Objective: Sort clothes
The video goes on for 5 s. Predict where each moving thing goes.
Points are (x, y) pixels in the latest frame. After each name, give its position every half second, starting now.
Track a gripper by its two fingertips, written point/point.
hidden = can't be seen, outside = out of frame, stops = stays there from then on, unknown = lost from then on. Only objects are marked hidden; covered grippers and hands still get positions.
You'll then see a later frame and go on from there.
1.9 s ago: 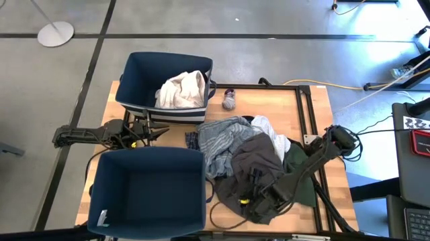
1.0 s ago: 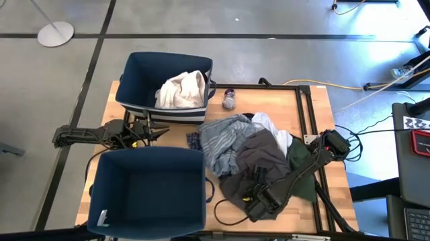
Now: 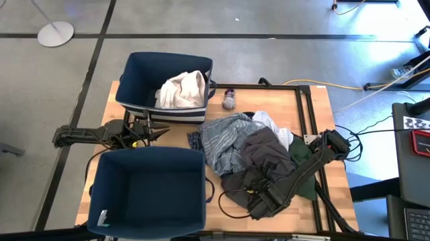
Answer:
dark gray garment: (259, 170) (259, 170) (259, 170) (258, 170) (254, 166) (247, 160) (242, 147) (224, 124) (201, 123) (178, 146) (168, 165)
pale gray-white shirt: (273, 138) (273, 138) (273, 138) (273, 138) (272, 142) (272, 148) (270, 153) stops
right gripper: (243, 174)/(264, 165) (251, 171)/(255, 168) (250, 172)/(254, 169) (249, 171)/(253, 168) (246, 161)/(250, 159) (241, 146)/(246, 143) (234, 127)/(238, 124) (221, 113)/(224, 110) (201, 116)/(203, 112) (185, 140)/(185, 135) (165, 161)/(164, 156)

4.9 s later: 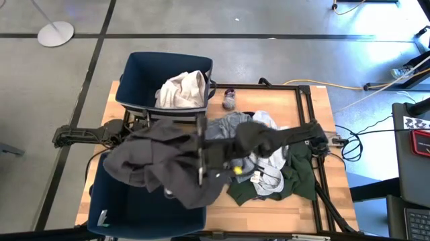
dark gray garment: (167, 163) (174, 172) (182, 180) (184, 185) (183, 184) (183, 184) (182, 184) (180, 184) stops
right gripper: (164, 160)/(164, 155) (167, 167)/(166, 160) (171, 174)/(168, 164) (188, 188)/(186, 166) (214, 191)/(219, 168) (221, 189)/(234, 171) (214, 185)/(227, 168) (201, 183)/(211, 165) (191, 184)/(195, 164) (188, 187)/(186, 166) (186, 188)/(186, 169)

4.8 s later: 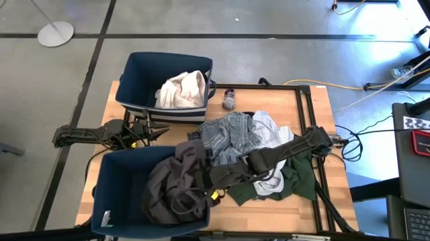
right gripper: (187, 187)/(187, 167) (184, 191)/(184, 171) (181, 195)/(181, 176) (202, 185)/(207, 167) (222, 175)/(234, 158) (237, 169)/(252, 153) (248, 166)/(265, 151) (251, 165)/(268, 150) (252, 161)/(264, 151) (254, 155)/(258, 152) (251, 151)/(255, 148)

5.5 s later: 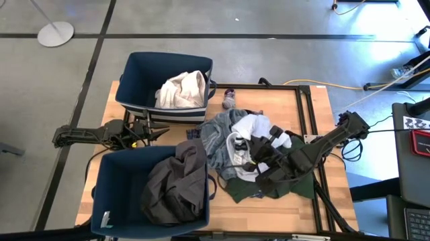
pale gray-white shirt: (255, 144) (234, 141) (213, 153) (198, 160) (188, 173) (186, 174) stops
right gripper: (246, 142)/(249, 139) (232, 143)/(234, 139) (212, 143)/(214, 139) (201, 147)/(201, 143) (185, 162)/(184, 158) (181, 169)/(181, 164) (197, 175)/(199, 169) (213, 181)/(217, 175) (220, 186)/(224, 181) (216, 184)/(219, 180) (211, 183)/(213, 179)

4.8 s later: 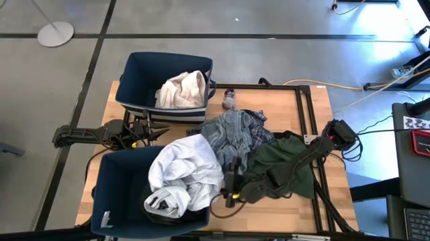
pale gray-white shirt: (185, 175) (183, 175) (175, 175) (176, 175) (176, 175) (176, 175) (176, 175) (175, 176) (172, 179) (169, 181) (164, 183)
left gripper: (169, 125)/(169, 129) (169, 125)/(169, 129) (169, 125)/(169, 129) (168, 124)/(168, 128) (168, 118)/(168, 121) (169, 104)/(169, 108) (177, 113)/(177, 116) (191, 149)/(191, 152) (187, 163)/(186, 166) (183, 178)/(181, 181) (177, 182)/(176, 185)
right gripper: (212, 182)/(214, 178) (209, 185)/(211, 181) (186, 179)/(187, 175) (202, 180)/(204, 177) (217, 176)/(219, 174) (229, 164)/(231, 161) (238, 157)/(240, 154) (241, 157)/(243, 154) stops

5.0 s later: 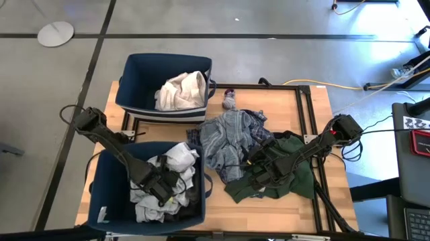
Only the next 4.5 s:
left gripper: (177, 182)/(176, 185) (179, 174)/(178, 177) (184, 159)/(184, 162) (182, 158)/(183, 161) (179, 164)/(180, 167) (180, 168)/(181, 171) (175, 170)/(175, 173) (152, 177)/(152, 179) stops
right gripper: (241, 157)/(243, 154) (241, 157)/(243, 154) (241, 157)/(243, 154) (241, 157)/(243, 154) (241, 157)/(243, 154) (241, 157)/(243, 154) (241, 157)/(243, 154) (241, 157)/(243, 154) (242, 157)/(244, 155) (249, 139)/(251, 136)

